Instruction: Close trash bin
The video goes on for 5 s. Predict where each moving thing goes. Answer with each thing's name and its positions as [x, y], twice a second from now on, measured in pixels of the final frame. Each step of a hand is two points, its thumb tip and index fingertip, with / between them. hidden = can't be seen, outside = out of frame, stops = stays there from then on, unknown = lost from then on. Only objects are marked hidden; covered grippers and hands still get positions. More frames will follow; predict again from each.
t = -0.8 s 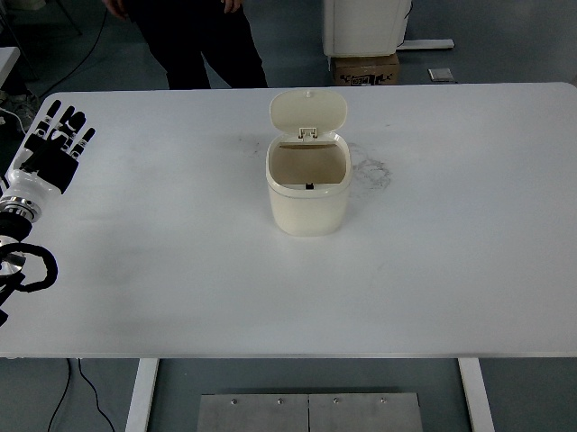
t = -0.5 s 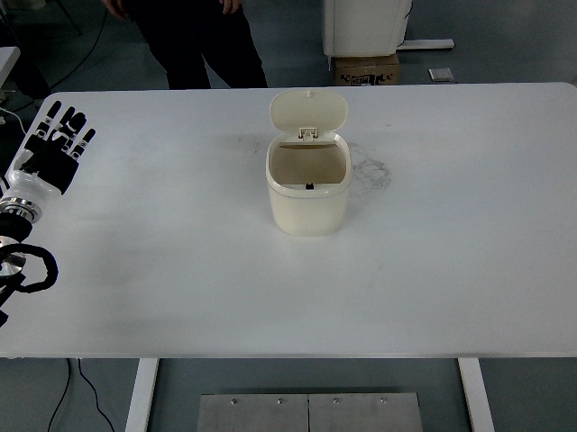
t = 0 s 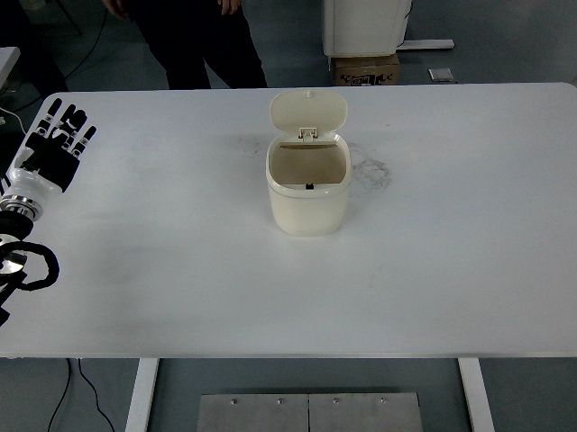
cream trash bin with hinged lid: [308, 166] [308, 166] [308, 166] [308, 166] [308, 166] [308, 166] [308, 166] [308, 166] [308, 170] [308, 180] [308, 183]
black and white robot hand: [82, 112]/[59, 100] [82, 111]/[60, 99] [75, 90]/[62, 84] [132, 55]/[111, 32] [192, 60]/[209, 9] [237, 106]/[272, 38] [271, 135]/[313, 64] [282, 146]/[328, 79] [285, 162]/[333, 97] [290, 185]/[341, 123] [288, 209]/[342, 150]

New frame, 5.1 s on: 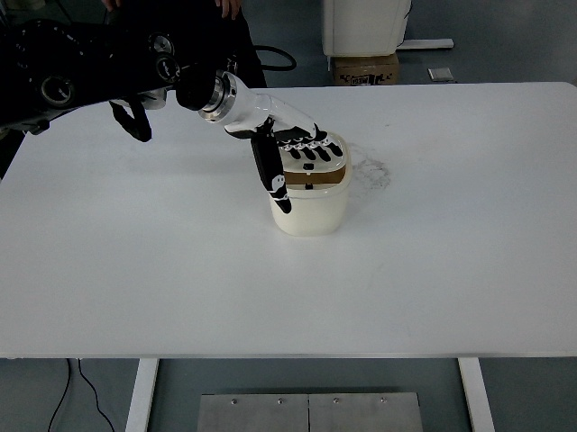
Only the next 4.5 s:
black and white robot hand: [288, 212]/[342, 155] [280, 226]/[333, 172] [281, 228]/[333, 174] [277, 218]/[328, 164] [299, 157]/[329, 94] [282, 75]/[278, 32] [194, 63]/[174, 30] [118, 90]/[91, 67] [93, 112]/[65, 96] [91, 122]/[63, 107]

